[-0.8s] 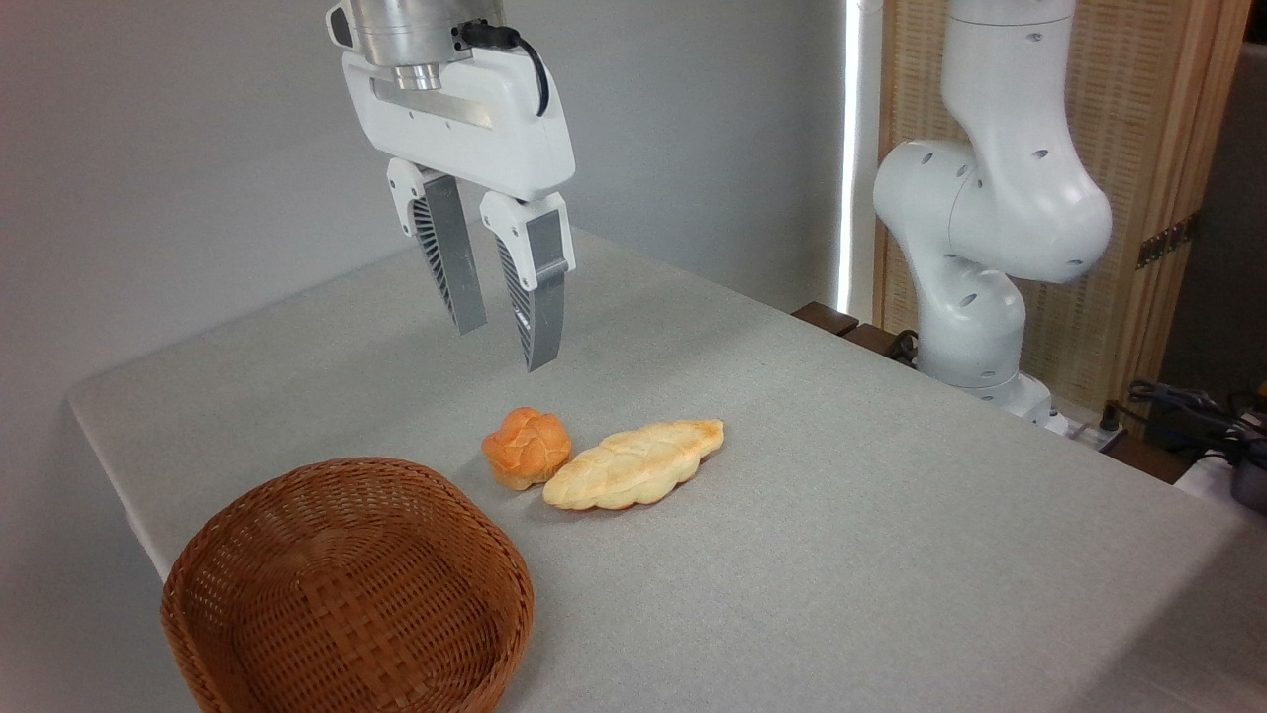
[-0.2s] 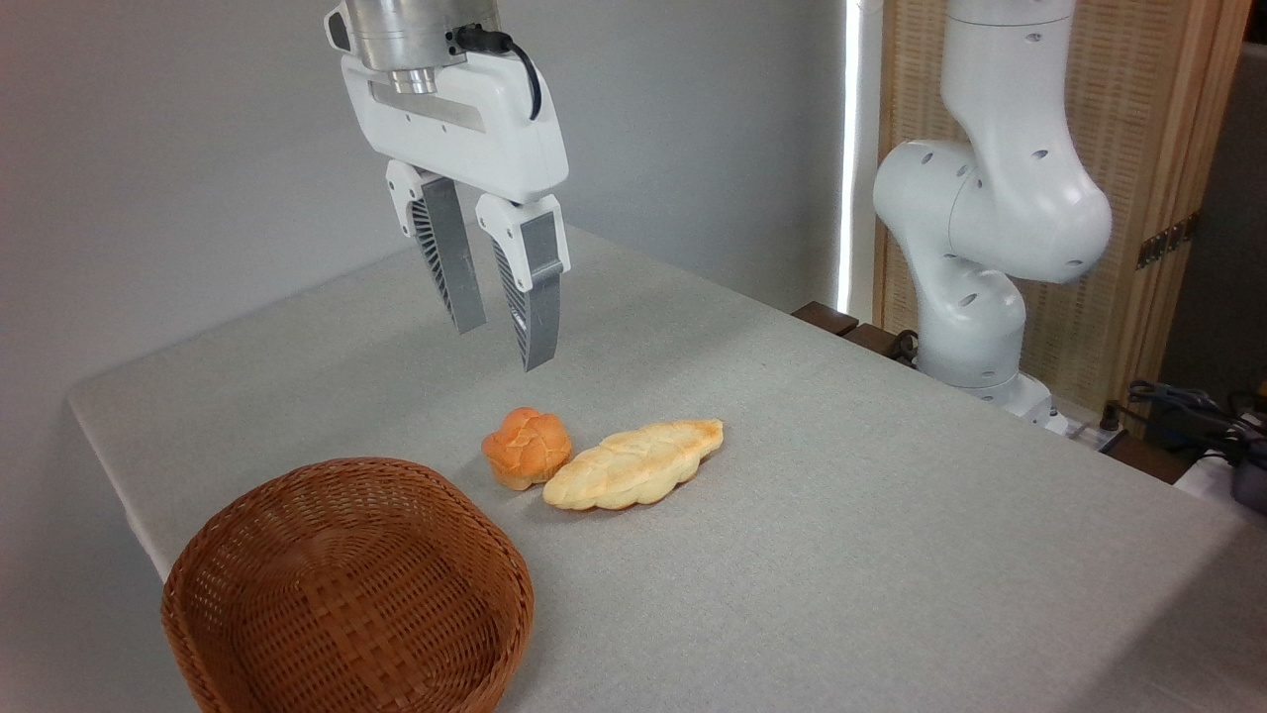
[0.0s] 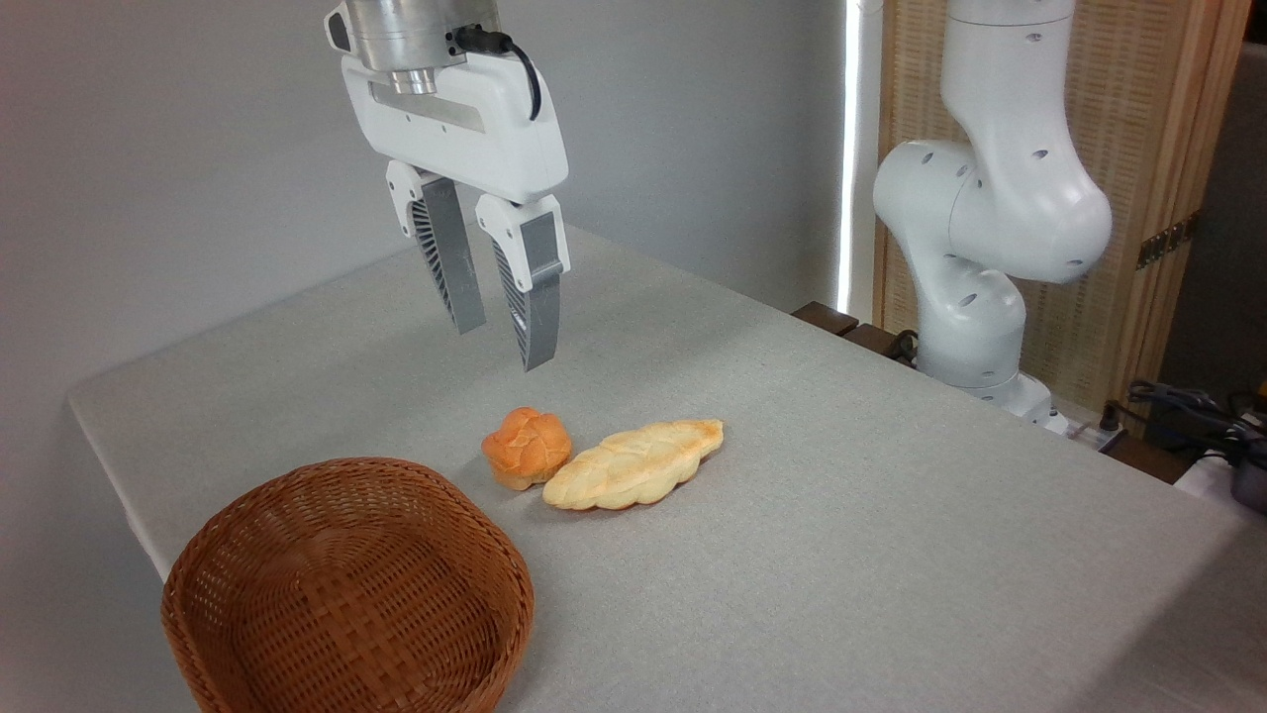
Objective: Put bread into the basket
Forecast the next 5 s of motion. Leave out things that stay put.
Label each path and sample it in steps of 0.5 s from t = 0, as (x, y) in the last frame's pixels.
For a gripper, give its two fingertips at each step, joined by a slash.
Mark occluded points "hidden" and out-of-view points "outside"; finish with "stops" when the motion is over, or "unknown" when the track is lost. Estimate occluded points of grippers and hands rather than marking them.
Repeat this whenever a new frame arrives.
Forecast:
round orange bread roll: (527, 448) (527, 448) (527, 448) (527, 448) (530, 448) (533, 448) (533, 448) (514, 443) (468, 430) (422, 418) (370, 456)
robot gripper: (538, 364)/(471, 327) (511, 356)/(455, 315) (496, 405)/(457, 362) (504, 446)/(477, 403) (522, 458)/(501, 418) (528, 462)/(512, 425) (527, 458)/(513, 428) (509, 449)/(497, 424) (464, 433)/(454, 410) (419, 417)/(410, 396) (366, 455)/(362, 432)

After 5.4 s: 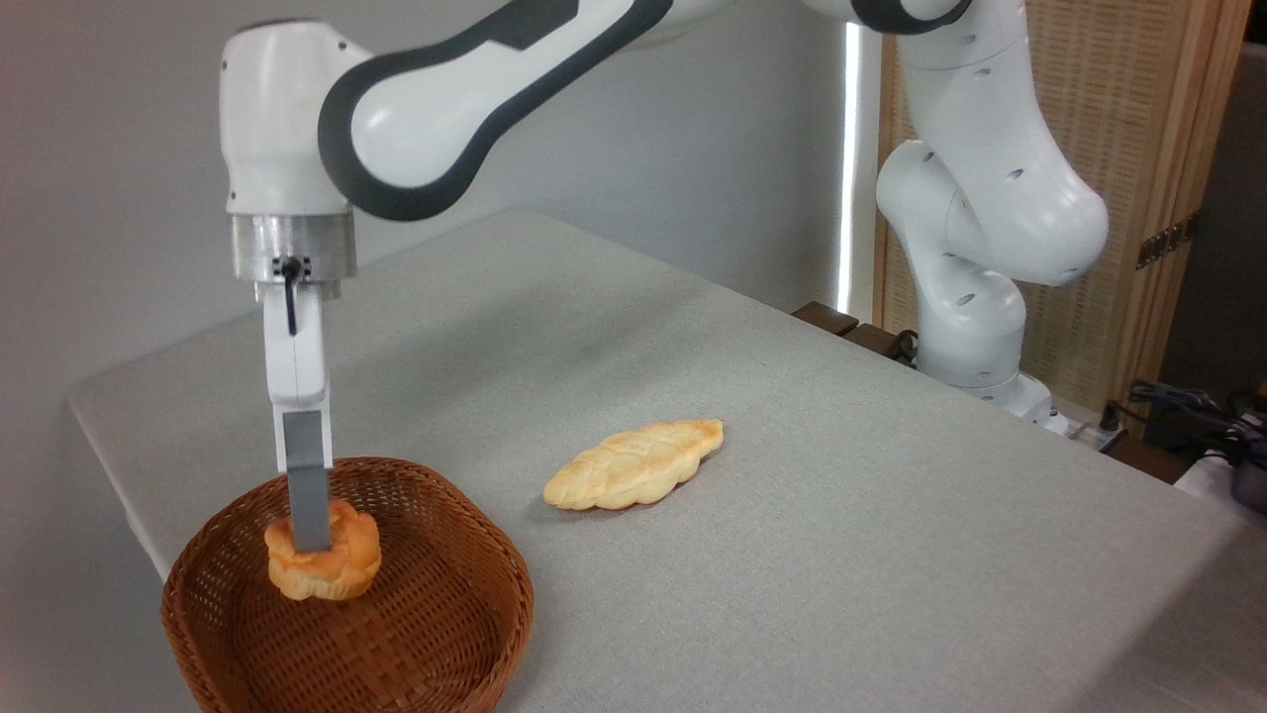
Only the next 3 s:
round orange bread roll: (323, 549) (302, 577) (290, 589) stops
robot gripper: (313, 549)/(317, 519) (305, 548)/(306, 496) (343, 489)/(318, 440) (435, 393)/(378, 355) (513, 360)/(447, 323) (520, 359)/(452, 320) (527, 358)/(455, 317)

